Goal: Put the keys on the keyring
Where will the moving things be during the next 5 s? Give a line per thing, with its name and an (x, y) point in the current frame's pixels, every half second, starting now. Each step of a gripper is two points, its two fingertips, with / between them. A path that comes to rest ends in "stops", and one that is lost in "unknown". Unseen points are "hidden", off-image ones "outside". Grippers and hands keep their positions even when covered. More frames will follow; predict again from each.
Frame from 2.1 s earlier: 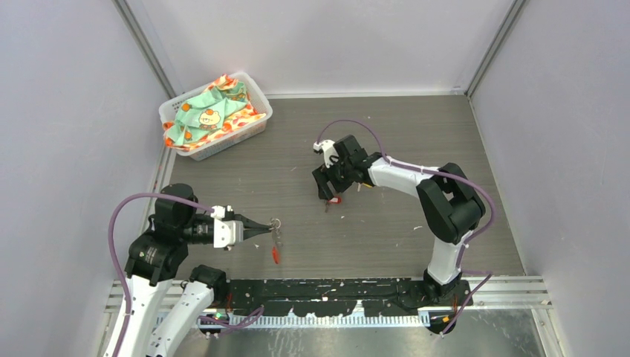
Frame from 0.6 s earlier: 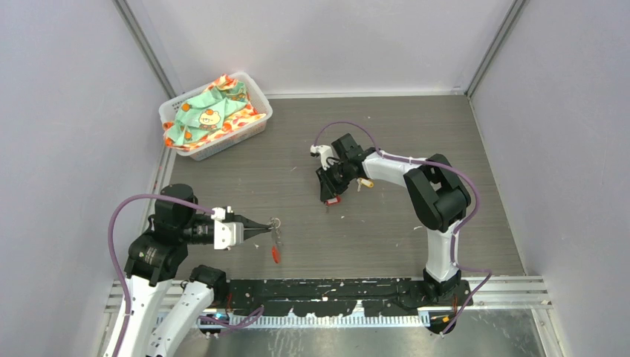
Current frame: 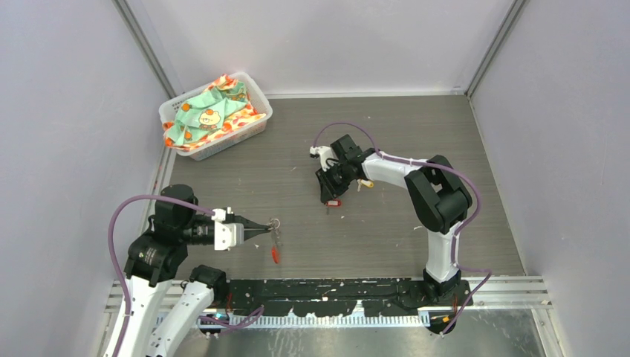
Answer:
metal keyring with red-tipped fob: (276, 241) (276, 241) (276, 242) (279, 250) (280, 254) (278, 241) (274, 227) (271, 222) stops
key with red tag: (333, 204) (332, 206) (329, 203) (308, 214) (296, 218) (292, 230) (283, 233) (275, 225) (275, 218) stops
robot's left gripper: (271, 227)/(271, 229) (271, 228)/(271, 229) (271, 228)/(271, 229) (274, 236)/(274, 237) (275, 239)/(274, 240) (272, 230)/(272, 231) (269, 207)/(269, 208) stops
robot's right gripper: (323, 201)/(326, 198) (328, 201)/(330, 200) (327, 198)/(327, 198) (313, 198)/(313, 198) (295, 210)/(295, 210) (295, 225)/(295, 225) (276, 227)/(276, 227) (273, 213)/(273, 213) stops

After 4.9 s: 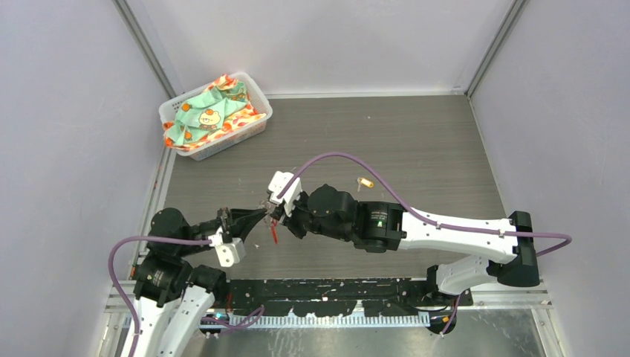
metal keyring with red-tipped fob: (270, 221) (272, 223) (280, 247) (278, 259) (279, 264) (279, 259) stops
key with red tag: (275, 219) (277, 219) (299, 228) hidden hidden hidden hidden hidden hidden hidden hidden
robot's left gripper: (267, 210)/(267, 211) (267, 211)/(267, 212) (273, 232)/(273, 233) (275, 245)/(275, 246) stops
robot's right gripper: (273, 213)/(273, 213) (277, 212)/(277, 212) (298, 220)/(298, 220) (293, 234)/(293, 234) (284, 236)/(284, 236) (282, 237)/(282, 237) (283, 240)/(283, 240) stops

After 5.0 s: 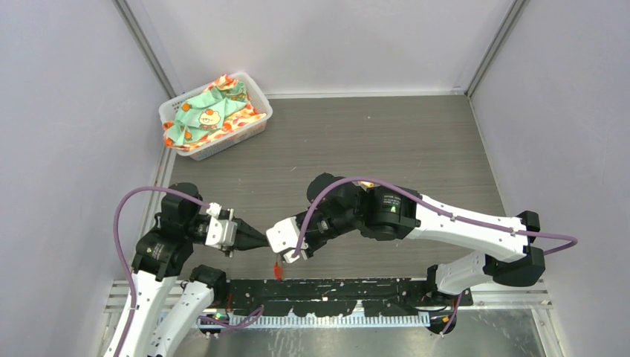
metal keyring with red-tipped fob: (279, 258) (281, 255) (280, 253) (283, 247) (288, 240) (287, 241) (286, 242) (286, 238) (284, 244) (283, 249) (282, 253)
robot's left gripper: (277, 241)/(276, 242) (278, 237)/(278, 238) (280, 234)/(280, 235) (281, 224)/(281, 225) (284, 220)/(284, 220) (283, 221)/(283, 222) (283, 221)/(283, 222) (283, 220)/(283, 221) (281, 230)/(281, 231) (279, 240)/(279, 241) (280, 238)/(280, 239)
robot's right gripper: (282, 242)/(282, 242) (285, 240)/(285, 240) (288, 236)/(288, 236) (289, 228)/(289, 228) (291, 225)/(291, 225) (291, 227)/(291, 227) (291, 229)/(291, 229) (295, 230)/(295, 230) (321, 231)/(321, 231) (322, 237)/(324, 235) (306, 222)/(312, 210)

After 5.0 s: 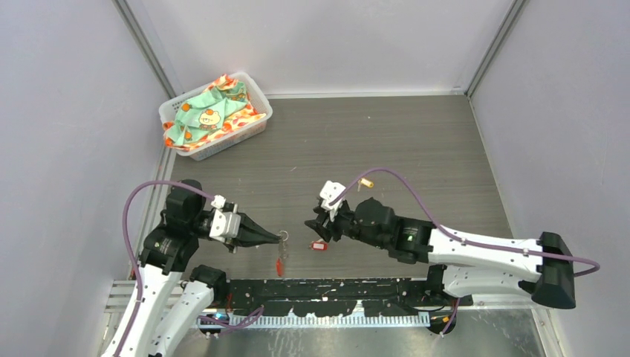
metal keyring with red-tipped fob: (282, 253) (284, 246) (284, 247) (283, 248) (283, 251) (292, 245) (289, 246) (281, 250) stops
robot's left gripper: (280, 238)/(280, 239) (282, 229)/(282, 230) (282, 228)/(282, 229) (282, 229)/(282, 230) (282, 228)/(281, 230) (281, 219)/(278, 240) (281, 224)/(280, 232) (280, 225)/(278, 240) (281, 228)/(279, 238) (281, 234)/(280, 235) (276, 240)/(276, 240)
robot's right gripper: (306, 222)/(313, 210) (291, 239)/(293, 226) (284, 237)/(285, 230) (283, 235)/(283, 232) (282, 232)/(282, 232) (292, 231)/(292, 231) (290, 235)/(290, 235) (286, 235)/(286, 235) (286, 237)/(286, 237) (283, 236)/(283, 236) (296, 237)/(296, 223)

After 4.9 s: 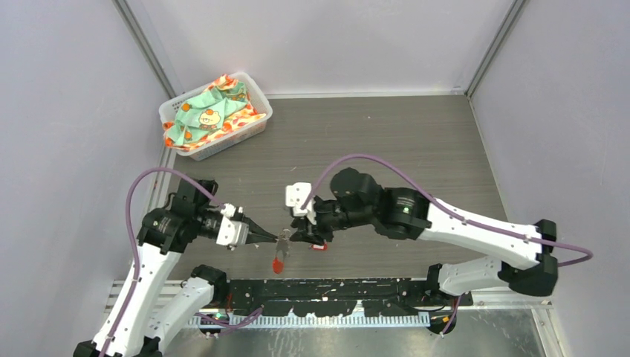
metal keyring with red-tipped fob: (282, 251) (279, 252) (287, 232) (289, 227) (289, 227) (289, 228) (288, 232) (286, 238) (285, 243) stops
robot's left gripper: (277, 239)/(277, 240) (275, 240)/(275, 241) (284, 216)/(284, 217) (284, 211)/(284, 211) (285, 209)/(285, 209) (285, 209)/(285, 210) (284, 207)/(283, 222) (283, 220)/(282, 226) (283, 223)/(281, 231) (282, 227)/(282, 228) (282, 230)/(282, 231)
robot's right gripper: (291, 237)/(291, 226) (302, 230)/(303, 215) (294, 227)/(295, 216) (288, 213)/(289, 207) (287, 219)/(289, 209) (288, 212)/(288, 212) (289, 216)/(289, 216) (290, 225)/(290, 225) (288, 227)/(288, 227) (286, 227)/(286, 227) (302, 222)/(305, 208)

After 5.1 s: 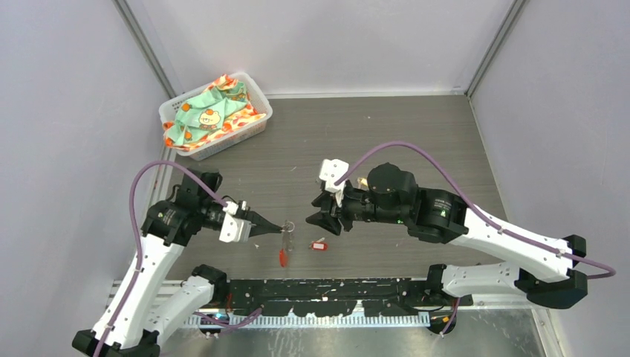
metal keyring with red-tipped fob: (285, 244) (282, 251) (279, 260) (277, 264) (276, 266) (279, 264) (279, 258) stops
robot's left gripper: (282, 230)/(282, 231) (279, 234)/(279, 235) (275, 246)/(275, 247) stops
robot's right gripper: (307, 218)/(311, 203) (316, 228)/(323, 214) (307, 247)/(315, 229) (312, 244)/(316, 229) (310, 248)/(313, 232) (311, 239)/(311, 238) (310, 229)/(310, 229) (314, 224)/(314, 224) (313, 226)/(319, 219) (311, 195)/(329, 182) (314, 223)/(325, 214)

